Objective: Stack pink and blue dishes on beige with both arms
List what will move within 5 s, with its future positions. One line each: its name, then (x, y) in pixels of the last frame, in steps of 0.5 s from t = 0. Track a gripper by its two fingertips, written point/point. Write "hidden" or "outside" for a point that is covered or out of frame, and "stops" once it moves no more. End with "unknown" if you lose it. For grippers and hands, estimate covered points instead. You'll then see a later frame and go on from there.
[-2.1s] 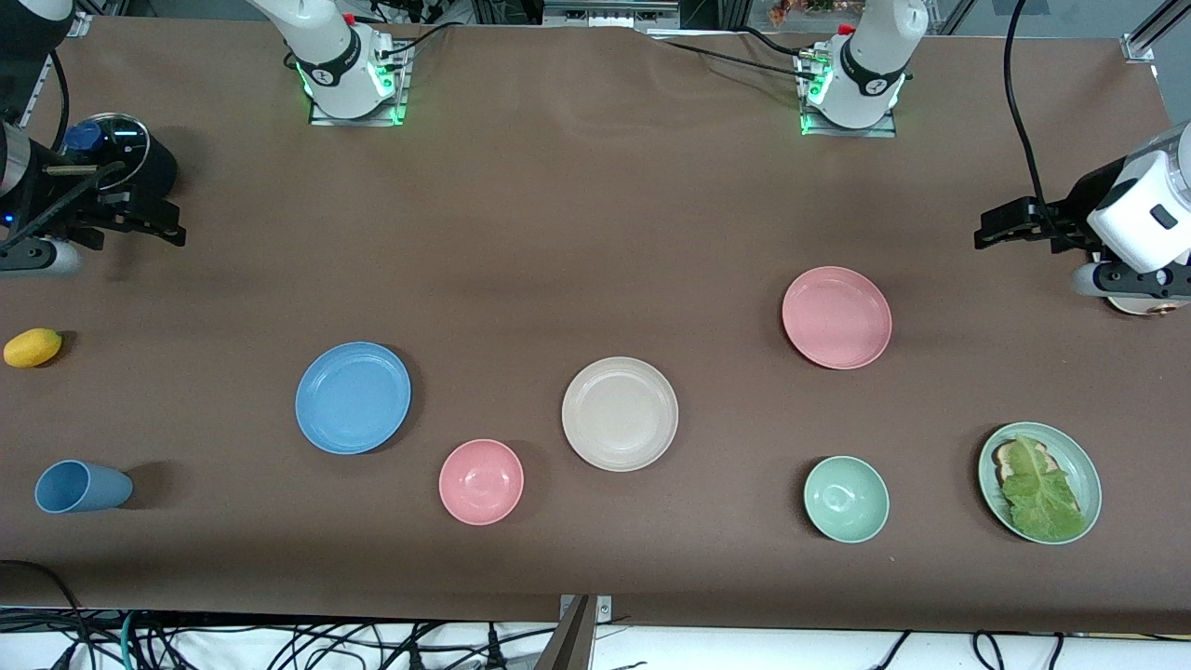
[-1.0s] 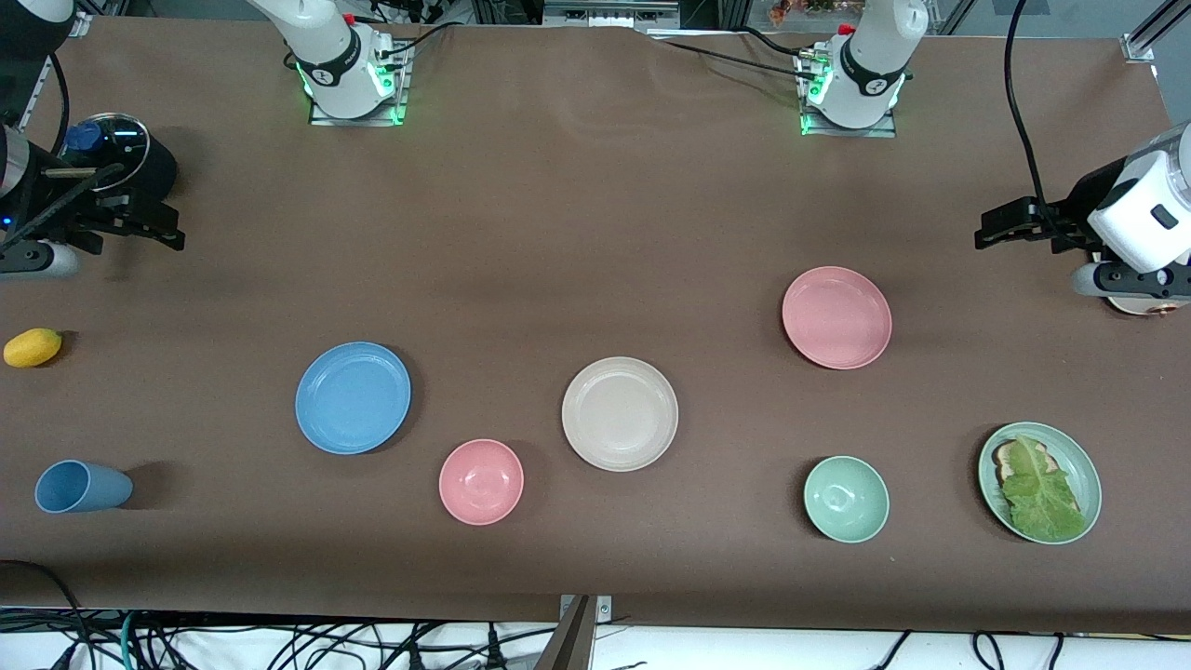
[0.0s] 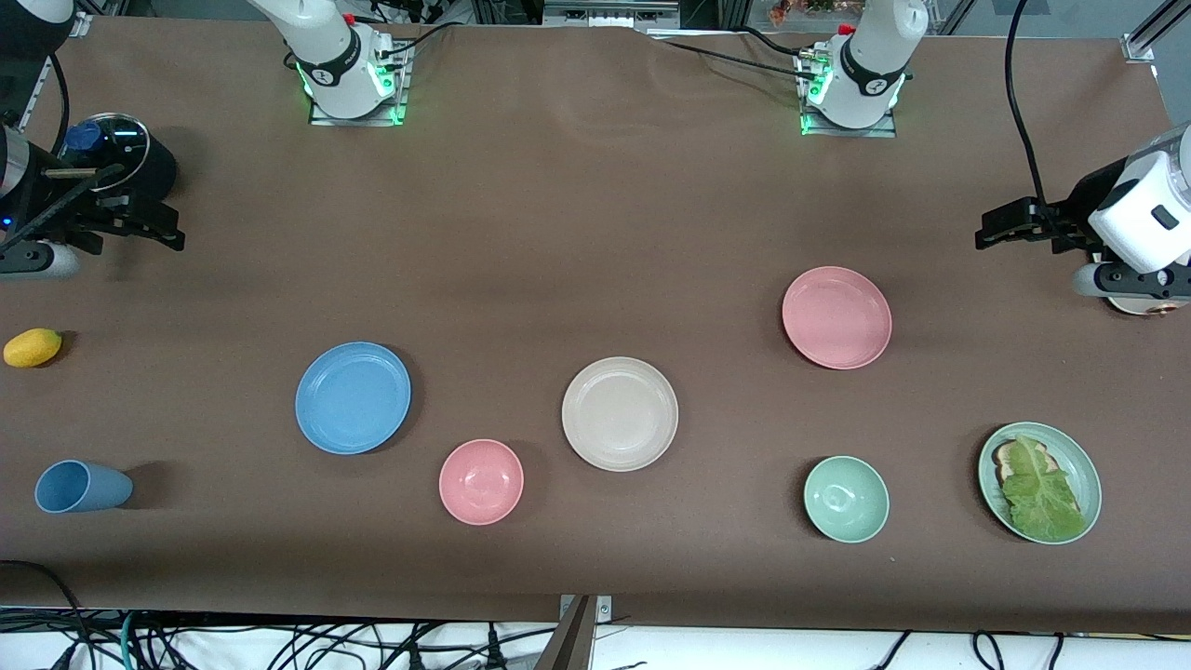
robot's left gripper: (979, 240)/(1049, 245) (975, 245)/(1045, 249) (943, 298)/(1005, 299) (904, 324)/(961, 327) (893, 349)/(946, 354) (907, 340)/(946, 351) (892, 331)/(929, 344) (882, 326)/(918, 338) (866, 319)/(900, 330) (863, 311)/(895, 321) (873, 316)/(882, 319)

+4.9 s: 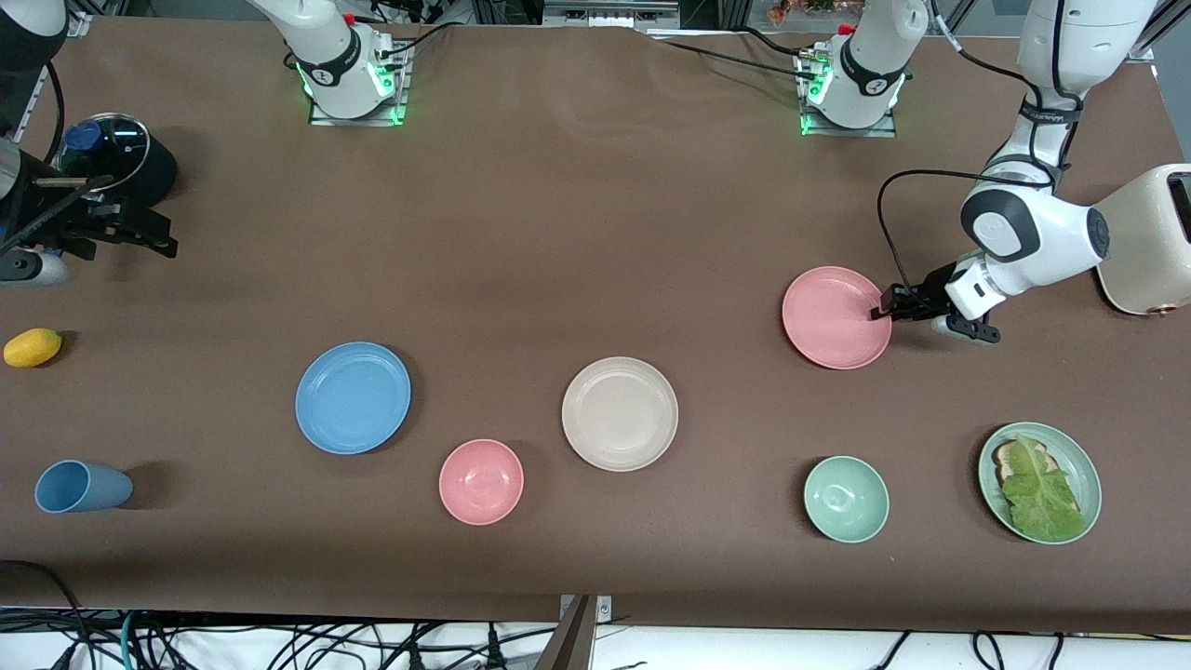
pink plate: (836, 316) (831, 312) (802, 323) (744, 346) (684, 374) (638, 398) (625, 407) stops
robot's left gripper: (871, 316)/(884, 319) (876, 318)/(878, 319) (858, 331)/(860, 332) (794, 348)/(796, 349) (721, 369)/(723, 369) (683, 387)/(685, 387) (671, 392)/(673, 392) (669, 396)/(677, 394) (657, 401)/(694, 393) (720, 372)/(772, 370) (784, 356)/(842, 362)
robot's right gripper: (96, 253)/(170, 251) (97, 254)/(171, 252) (119, 281)/(190, 278) (152, 324)/(218, 322) (212, 388)/(271, 384) (252, 403)/(305, 400) (268, 396)/(316, 394) (271, 393)/(309, 392) (288, 393)/(306, 393) (296, 395)/(299, 394) (290, 397)/(293, 396)

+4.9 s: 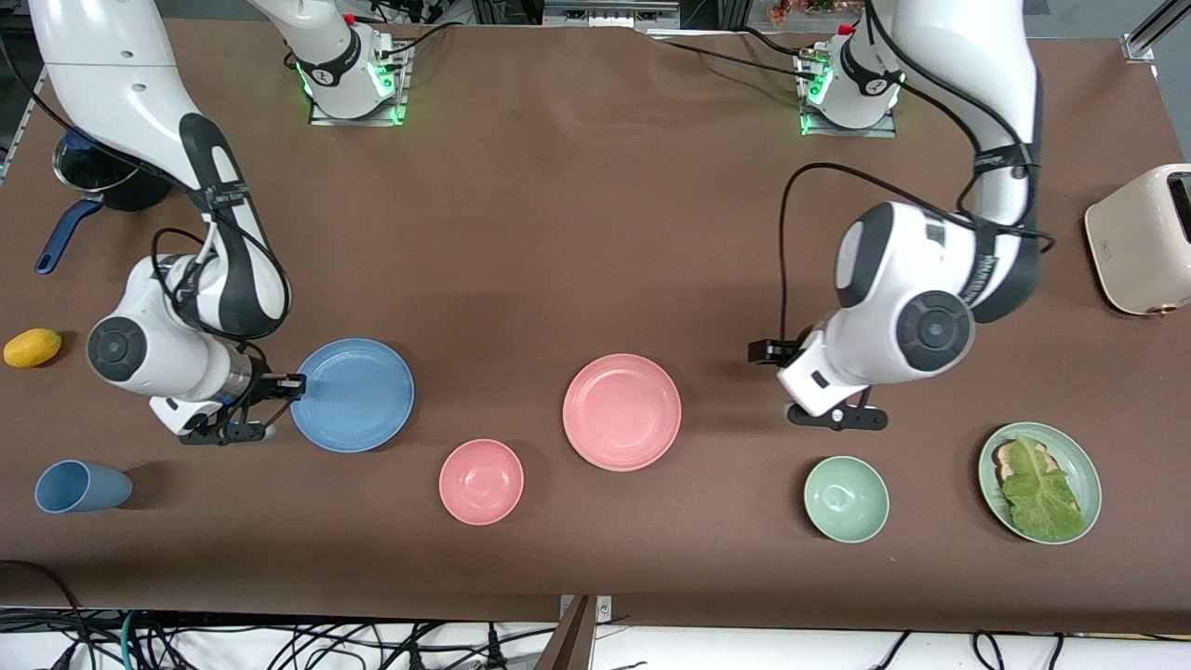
blue plate: (352, 395) (372, 393) (465, 382) (534, 384) (601, 386) (620, 394) (621, 402) stops
robot's left gripper: (760, 357)/(817, 361) (887, 349)/(946, 358) (967, 331)/(1031, 339) (997, 260)/(1065, 274) (999, 237)/(1066, 251) (973, 230)/(1048, 249) (987, 221)/(1065, 236) (988, 202)/(1064, 216) (986, 190)/(1061, 203) stops
robot's right gripper: (292, 395)/(295, 395) (303, 398)/(306, 398) (396, 383)/(399, 383) (494, 376)/(496, 377) (557, 370)/(559, 370) (563, 375)/(565, 376) (566, 384)/(568, 384) (564, 381)/(575, 384) (552, 383)/(576, 390) (505, 394)/(546, 404) (398, 382)/(455, 388)

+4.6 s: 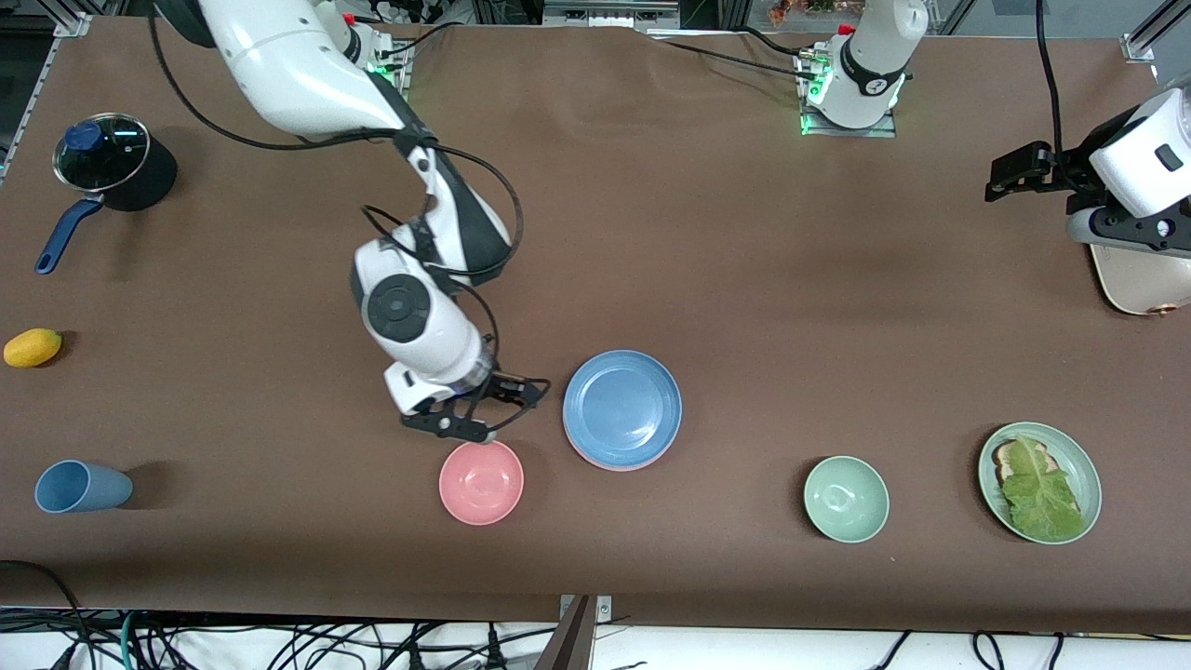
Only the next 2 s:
robot's right gripper: (474, 394)/(525, 405) (360, 370)/(421, 372) (232, 299)/(301, 296) (139, 238)/(212, 234) (113, 208)/(189, 203)

